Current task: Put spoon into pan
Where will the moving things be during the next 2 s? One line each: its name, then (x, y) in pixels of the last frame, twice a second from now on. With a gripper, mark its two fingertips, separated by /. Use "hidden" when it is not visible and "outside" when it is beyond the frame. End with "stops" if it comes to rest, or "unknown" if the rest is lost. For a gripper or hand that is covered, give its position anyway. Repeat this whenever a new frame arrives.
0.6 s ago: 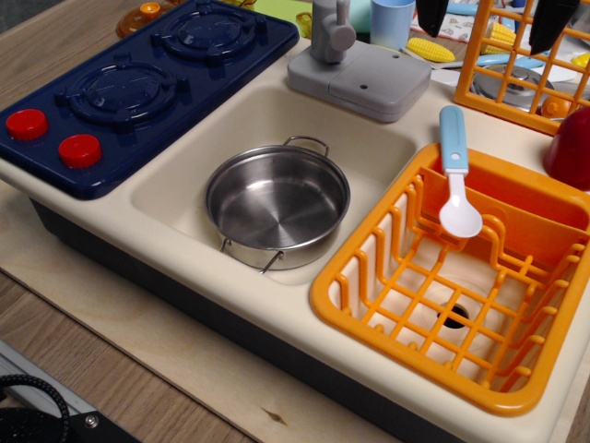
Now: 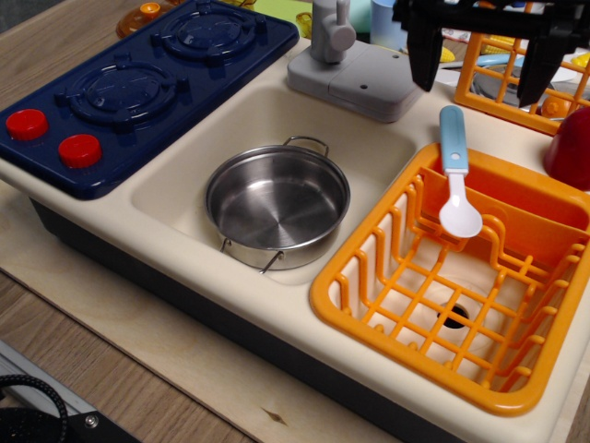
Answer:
white spoon with blue handle: (456, 173) (456, 173) (456, 173) (438, 164) (390, 137)
black robot gripper: (425, 90)/(525, 106) (404, 130)/(495, 142) (407, 146)/(491, 156) (422, 138)/(460, 144) (386, 114)/(420, 123)

